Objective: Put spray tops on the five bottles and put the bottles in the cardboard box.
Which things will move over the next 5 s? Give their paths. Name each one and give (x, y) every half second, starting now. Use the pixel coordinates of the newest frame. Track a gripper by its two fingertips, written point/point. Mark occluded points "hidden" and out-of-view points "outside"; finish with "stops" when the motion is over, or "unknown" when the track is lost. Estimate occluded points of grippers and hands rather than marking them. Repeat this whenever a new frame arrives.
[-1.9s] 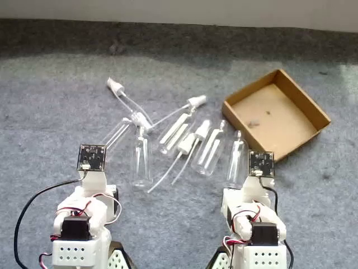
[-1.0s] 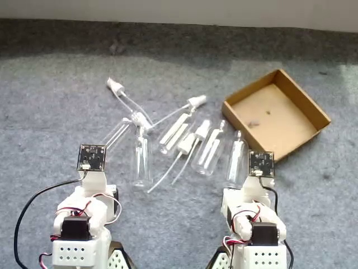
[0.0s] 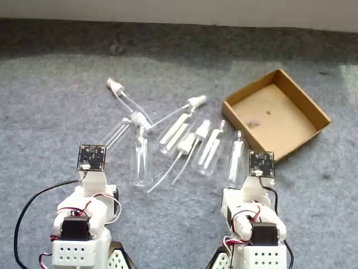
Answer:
clear plastic bottle: (236, 160) (237, 150) (242, 147) (242, 151) (242, 151) (242, 151) (242, 151) hidden hidden hidden hidden
right gripper: (236, 189)/(242, 189) (237, 172)/(244, 173) (249, 159)/(255, 160) (251, 159)/(258, 160) (251, 159)/(258, 159) (250, 160)/(259, 158) (242, 153)/(258, 150) (232, 153)/(254, 149) (225, 159)/(250, 152) (226, 157)/(249, 150) (229, 146)/(252, 138)

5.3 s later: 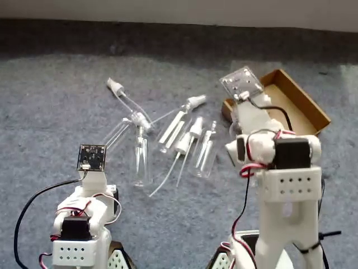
clear plastic bottle: (242, 127) (242, 146) (237, 147) (233, 149) (233, 149) (235, 149) (236, 149) stops
left gripper: (98, 186)/(104, 186) (98, 186)/(104, 186) (100, 186)/(105, 186) (101, 186)/(106, 187) (103, 185)/(109, 187) (111, 173)/(118, 177) (118, 160)/(127, 167) (127, 149)/(138, 158) (143, 145)/(155, 154) (158, 141)/(172, 150) (171, 138)/(186, 147)
right gripper: (231, 139)/(255, 129) (225, 160)/(249, 151) (216, 159)/(241, 152) (208, 159)/(233, 152) (208, 160)/(233, 153) (209, 159)/(234, 153) (211, 159)/(236, 153) (213, 158)/(238, 154) (215, 158)/(240, 153) (217, 157)/(242, 153) (219, 156)/(243, 153)

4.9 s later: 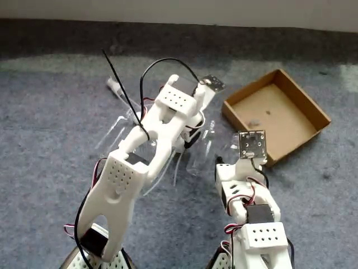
clear plastic bottle: (238, 150) (238, 150) (238, 150) (236, 150) (225, 150) (197, 147) (191, 137) (186, 140) (182, 142) stops
white spray top with tube: (172, 157) (169, 154) (168, 152) (169, 145) hidden (155, 123) (139, 115) (147, 109) (155, 102) (159, 102) (161, 105)
left gripper: (171, 137)/(186, 147) (171, 140)/(184, 149) (173, 139)/(183, 147) (176, 126)/(187, 134) (171, 114)/(184, 122) (153, 122)/(168, 131) (130, 104)/(153, 113) (137, 97)/(161, 105) (143, 91)/(168, 97) (146, 91)/(172, 97) (148, 95)/(174, 102)
right gripper: (219, 156)/(243, 153) (219, 156)/(243, 153) (219, 156)/(243, 153) (217, 157)/(241, 153) (204, 158)/(229, 151) (180, 153)/(205, 143) (176, 140)/(200, 129) (170, 139)/(195, 128) (164, 139)/(189, 126) stops

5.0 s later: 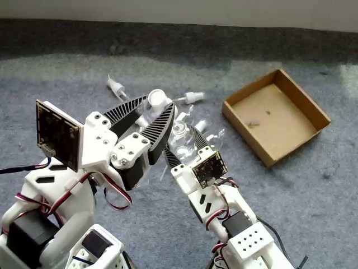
clear plastic bottle: (181, 142) (182, 142) (182, 142) (182, 142) (181, 142) (181, 142) (188, 140) (196, 138) (197, 136) (191, 143) (190, 146)
white spray top with tube: (161, 105) (177, 123) (180, 123) (179, 124) (179, 125) (178, 125) (189, 122) (204, 119) (206, 115) (202, 120) (205, 124)
left gripper: (148, 95)/(174, 102) (168, 118)/(186, 123) (173, 117)/(189, 124) (165, 126)/(188, 139) (158, 136)/(188, 154) (142, 141)/(158, 151) (150, 153)/(161, 159) (173, 164)/(180, 168) (190, 177)/(196, 184) (190, 171)/(197, 182) (177, 158)/(186, 168)
right gripper: (164, 140)/(189, 125) (164, 140)/(190, 125) (165, 140)/(191, 125) (165, 140)/(190, 125) (165, 140)/(190, 125) (165, 140)/(190, 126) (172, 137)/(198, 126) (182, 134)/(206, 128) (182, 131)/(206, 127) (172, 132)/(205, 131) (176, 135)/(209, 134)

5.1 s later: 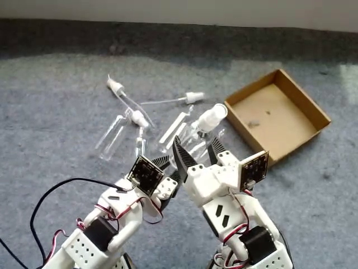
clear plastic bottle: (190, 147) (190, 146) (191, 145) (193, 144) (194, 144) (194, 143) (199, 148) (227, 145) (256, 127) (268, 104) (275, 85)
white spray top with tube: (206, 124) (203, 122) (201, 120) (203, 120) (205, 119) (211, 130) (215, 145) (237, 140) (265, 116) (276, 90) (281, 71)
left gripper: (175, 155)/(184, 165) (186, 172)/(194, 182) (197, 189)/(205, 200) (197, 184)/(205, 197) (196, 179)/(205, 193) (189, 165)/(197, 178) (181, 157)/(187, 165) (174, 162)/(181, 167) (161, 153)/(168, 157) (154, 145)/(162, 148) (154, 145)/(162, 147)
right gripper: (176, 135)/(210, 135) (175, 136)/(208, 135) (173, 138)/(205, 134) (175, 137)/(208, 134) (177, 137)/(211, 134) (180, 134)/(215, 137) (184, 140)/(216, 146) (209, 136)/(241, 141) (241, 115)/(271, 119) (255, 97)/(281, 100) (262, 80)/(287, 83)

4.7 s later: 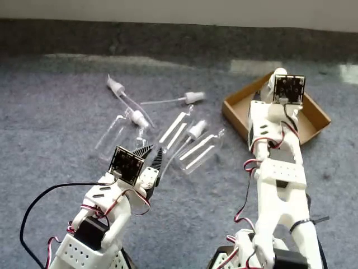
clear plastic bottle: (270, 95) (278, 78) hidden hidden hidden hidden hidden hidden hidden hidden hidden
white spray top with tube: (277, 81) (284, 64) hidden hidden hidden hidden hidden (289, 70) stops
right gripper: (257, 92)/(282, 94) (266, 72)/(290, 76) (265, 72)/(289, 76) (264, 72)/(288, 76) (264, 75)/(287, 79) (263, 82)/(287, 86) (262, 88)/(289, 92) (262, 92)/(295, 98) (266, 86)/(299, 92) (270, 79)/(303, 85) (239, 103)/(271, 104)

